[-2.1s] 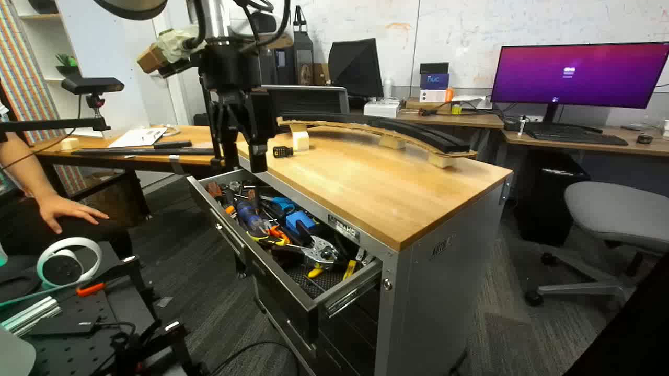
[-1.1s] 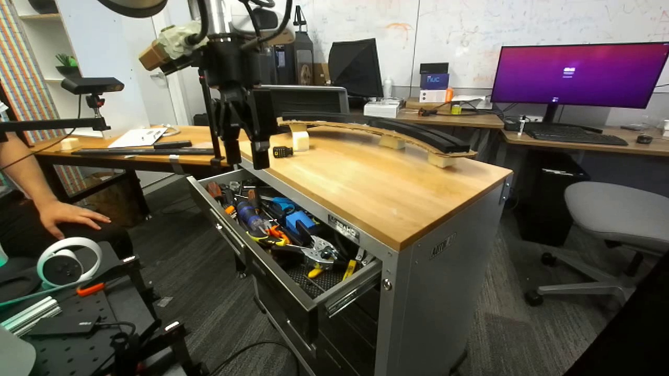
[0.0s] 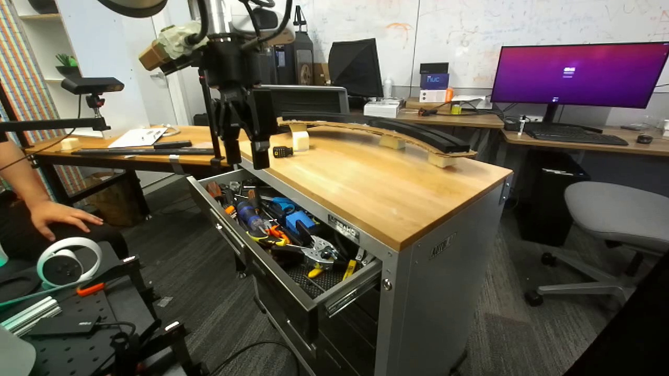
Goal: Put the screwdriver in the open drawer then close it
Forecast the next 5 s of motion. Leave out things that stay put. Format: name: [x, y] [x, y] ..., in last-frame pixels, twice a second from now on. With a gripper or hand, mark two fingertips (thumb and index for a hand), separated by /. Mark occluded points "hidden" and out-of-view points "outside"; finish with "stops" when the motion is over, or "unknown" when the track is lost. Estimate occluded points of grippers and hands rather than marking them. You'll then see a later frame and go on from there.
black-handled screwdriver: [285, 153] [285, 153] [285, 153] [285, 153] [286, 152] [288, 151] [290, 152] [283, 157] [257, 172] [233, 186] [229, 190]
human hand: [53, 239]/[89, 231] [56, 237]/[91, 229] [59, 234]/[94, 228] [61, 233]/[95, 227] stops
gripper: [263, 169]/[236, 165] [263, 169]/[244, 161] [264, 166]/[257, 151] [279, 163]/[271, 147] [279, 148]/[270, 136] [289, 145]/[280, 136] [294, 157]/[288, 151] [290, 155]/[287, 152] [265, 164]/[260, 161] [227, 200]/[221, 197] [224, 195]/[218, 191]

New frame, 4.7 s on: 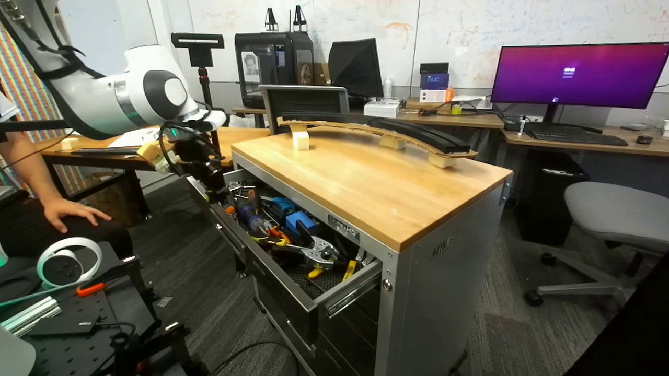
black-handled screwdriver: [222, 193] [235, 186] [236, 190] [236, 192] [240, 192] [244, 192] hidden hidden hidden hidden hidden
black metal tool drawer: [282, 240] [282, 240] [282, 240] [282, 240] [287, 239] [299, 234] [310, 229] [316, 226] stops
gripper: [223, 199]/[217, 196] [230, 183]/[224, 179] [243, 178]/[230, 171] [207, 218]/[200, 211] [208, 225]/[205, 220] [233, 221]/[233, 221] [268, 201]/[268, 201] [276, 198]/[275, 197] [252, 210]/[247, 201] [219, 229]/[208, 213] [248, 150]/[234, 147]

